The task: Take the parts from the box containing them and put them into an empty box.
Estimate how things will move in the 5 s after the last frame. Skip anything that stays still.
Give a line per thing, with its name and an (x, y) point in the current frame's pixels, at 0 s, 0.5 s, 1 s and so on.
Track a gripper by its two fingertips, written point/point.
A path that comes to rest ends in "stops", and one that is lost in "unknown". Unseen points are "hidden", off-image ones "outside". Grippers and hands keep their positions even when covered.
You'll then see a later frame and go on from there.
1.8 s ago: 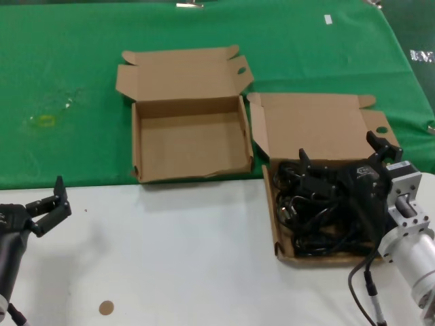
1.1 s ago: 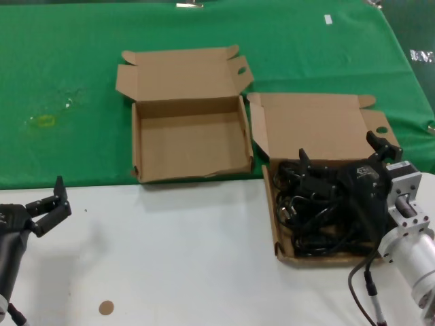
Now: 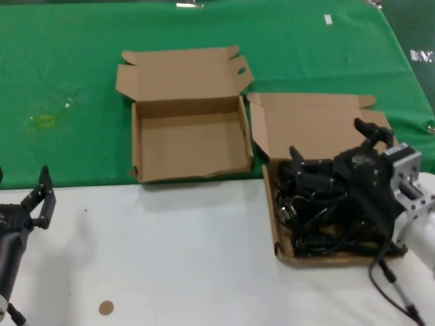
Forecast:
bundled black power cord: (329, 206) (329, 206) (329, 206) (329, 206) (329, 206) (329, 206) (329, 207) (328, 200) (320, 172) (293, 136) (245, 117)
robot's left gripper: (0, 174)/(49, 171) (16, 170)/(36, 169) (22, 169)/(30, 168) stops
robot's right gripper: (295, 151)/(356, 123) (306, 178)/(343, 120) (350, 215)/(350, 144) (356, 228)/(343, 161) (349, 232)/(336, 175) (344, 220)/(336, 190) (341, 212)/(338, 199) (344, 203)/(343, 197) (337, 168)/(336, 163) (309, 136)/(309, 131) (257, 113)/(256, 107)

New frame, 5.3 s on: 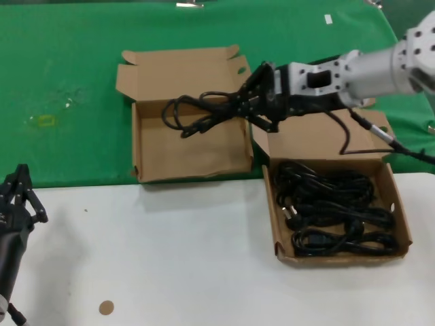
bundled black power cord: (213, 113) (188, 120) (189, 128) (190, 136) (190, 141) stops
robot's left gripper: (23, 169)/(29, 168) (23, 169)/(29, 168) (23, 169)/(29, 168) (23, 169)/(29, 168) (23, 169)/(29, 168) (23, 169)/(29, 168) (22, 169)/(30, 168) (16, 170)/(36, 169) (1, 174)/(49, 171) outside/(58, 175) outside/(61, 177)
robot's right gripper: (227, 110)/(226, 104) (199, 116)/(198, 110) (189, 119)/(189, 114) (193, 121)/(193, 115) (190, 122)/(189, 108) (197, 126)/(195, 88) (200, 133)/(199, 76) (191, 141)/(205, 78) (196, 142)/(227, 85) (220, 143)/(266, 97) (260, 146)/(317, 116)

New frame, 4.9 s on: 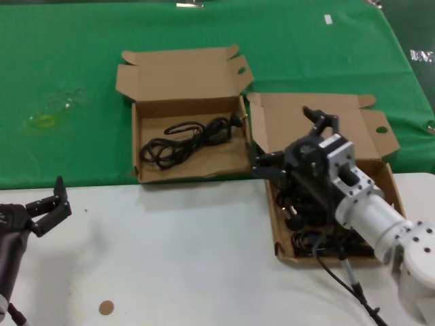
robot's right gripper: (250, 146)/(306, 112) (298, 153)/(362, 134) (305, 154)/(369, 137) stops

